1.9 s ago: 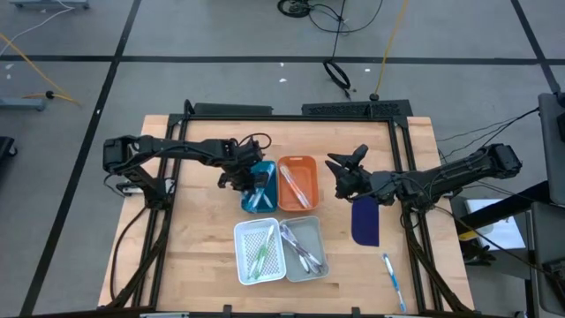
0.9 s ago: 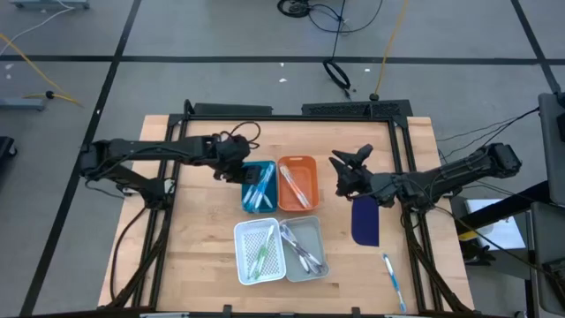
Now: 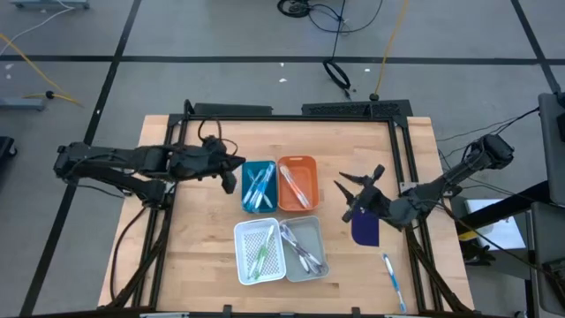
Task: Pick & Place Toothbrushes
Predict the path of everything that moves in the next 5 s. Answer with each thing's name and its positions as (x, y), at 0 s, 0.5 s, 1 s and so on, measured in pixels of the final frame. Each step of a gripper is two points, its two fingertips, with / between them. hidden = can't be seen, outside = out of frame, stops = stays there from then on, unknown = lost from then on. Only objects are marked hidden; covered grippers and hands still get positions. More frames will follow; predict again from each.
robot's right gripper: (335, 179)/(339, 173) (337, 224)/(338, 217) (366, 280)/(365, 275) (390, 288)/(391, 287) (400, 292)/(402, 291) (399, 279)/(399, 279) (398, 274)/(398, 274) (395, 270)/(402, 266) (386, 273)/(397, 269) (385, 272)/(395, 269) (386, 268)/(396, 265)

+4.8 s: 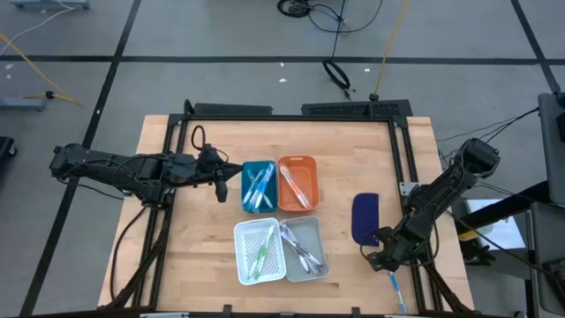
blue and white toothbrush: (395, 283) (394, 283) (388, 278) (377, 272) (367, 248) (357, 213) (347, 178) (329, 162) (313, 160) (297, 164) (290, 166)
robot's left gripper: (244, 167)/(244, 167) (244, 167)/(244, 167) (244, 167)/(244, 167) (244, 167)/(244, 168) (247, 171)/(248, 171) (262, 174)/(262, 177) (273, 179)/(271, 180) (287, 170)/(286, 168) (299, 165)/(300, 161) stops
robot's right gripper: (388, 270)/(398, 267) (384, 265)/(390, 263) (383, 262)/(384, 261) (377, 259)/(378, 259) (351, 235)/(351, 234) (344, 188)/(344, 187) (350, 167)/(350, 166) (331, 171)/(331, 170) (313, 173)/(313, 172) (297, 183)/(296, 183) (288, 185)/(288, 184)

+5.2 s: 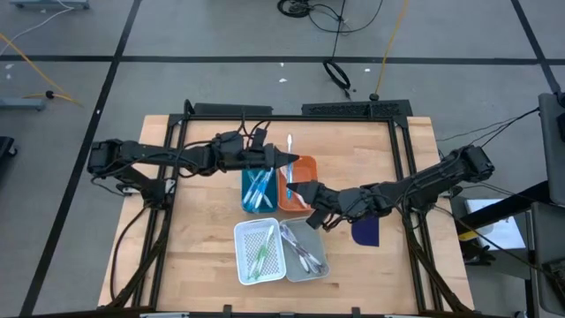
blue and white toothbrush: (290, 166) (289, 164) (285, 165) (266, 174) (252, 163) (260, 180) (248, 192) (255, 185) stops
robot's left gripper: (298, 157)/(298, 156) (298, 155)/(298, 155) (297, 153)/(297, 153) (272, 168)/(273, 168) (259, 147)/(260, 147) (268, 169)/(268, 169) (254, 189)/(255, 189) (260, 190)/(260, 190) (261, 187)/(262, 187) (262, 186)/(263, 186) (260, 185)/(267, 185)
robot's right gripper: (288, 186)/(288, 186) (290, 184)/(290, 182) (297, 181)/(298, 174) (318, 181)/(318, 177) (320, 174)/(320, 174) stops

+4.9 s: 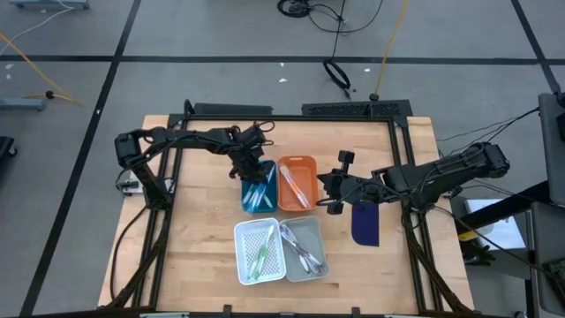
robot's left gripper: (261, 185)/(267, 185) (260, 177)/(267, 176) (261, 182)/(264, 182) (260, 183)/(262, 184) (263, 175)/(265, 176) (262, 179)/(264, 179) (260, 172)/(261, 174) (249, 179)/(249, 182) (238, 184)/(237, 188) (223, 186)/(222, 189) (216, 186)/(215, 189)
robot's right gripper: (318, 176)/(318, 176) (318, 176)/(318, 176) (318, 176)/(318, 176) (318, 176)/(318, 176) (318, 176)/(318, 176) (319, 176)/(319, 176) (331, 167)/(331, 167) (348, 172)/(348, 172) (352, 176)/(352, 176) (362, 176)/(362, 176) (369, 179)/(369, 179)

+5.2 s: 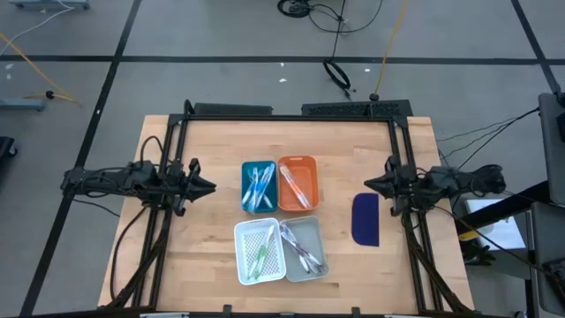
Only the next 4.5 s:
robot's left gripper: (216, 187)/(215, 190) (221, 191)/(221, 194) (224, 189)/(224, 191) (224, 180)/(225, 183) stops

